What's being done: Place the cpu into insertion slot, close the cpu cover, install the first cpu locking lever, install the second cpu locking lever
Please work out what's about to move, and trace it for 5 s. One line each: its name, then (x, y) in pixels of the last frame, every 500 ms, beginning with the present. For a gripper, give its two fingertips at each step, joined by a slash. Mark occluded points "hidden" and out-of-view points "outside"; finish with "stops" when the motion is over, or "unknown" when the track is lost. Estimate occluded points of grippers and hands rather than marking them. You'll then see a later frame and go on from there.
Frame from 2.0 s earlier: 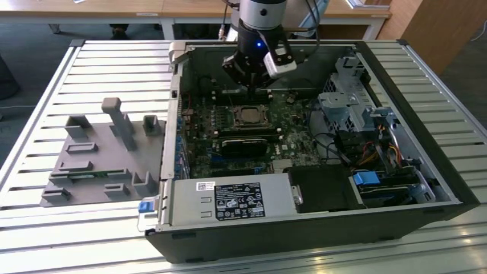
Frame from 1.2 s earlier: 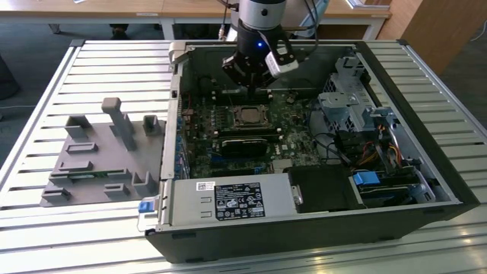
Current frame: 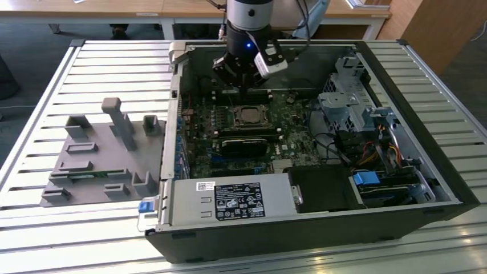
gripper: (243, 103)/(241, 103) (241, 103)/(239, 103) (240, 104)/(238, 104) (239, 103)/(236, 104) (235, 104)/(233, 104) (231, 104)/(229, 104) (229, 104)/(227, 104) (227, 104)/(224, 104) (225, 102)/(222, 102) stops

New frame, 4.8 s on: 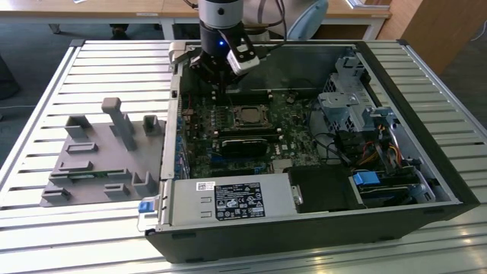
metal CPU locking lever: (231, 98) (231, 98) (231, 98) (231, 98) (231, 98) (231, 98) (231, 98) (232, 97) (233, 97) (238, 97) (247, 100)
gripper: (223, 100)/(221, 100) (223, 100)/(220, 100) (222, 99)/(220, 99) (222, 97)/(220, 97) (222, 97)/(220, 97) (223, 97)/(220, 97) (225, 97)/(222, 97) (227, 96)/(225, 96) (231, 96)/(229, 96) (235, 96)/(233, 96) (240, 96)/(237, 96)

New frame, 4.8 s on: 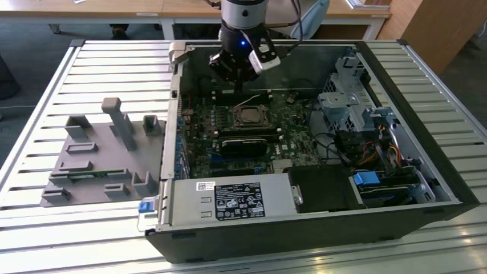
gripper: (239, 96)/(236, 96) (240, 95)/(237, 95) (241, 95)/(239, 95) (243, 97)/(241, 97) (244, 99)/(242, 99) (246, 99)/(244, 99) (247, 100)/(245, 100) (248, 101)/(246, 101) (250, 101)/(248, 101) stops

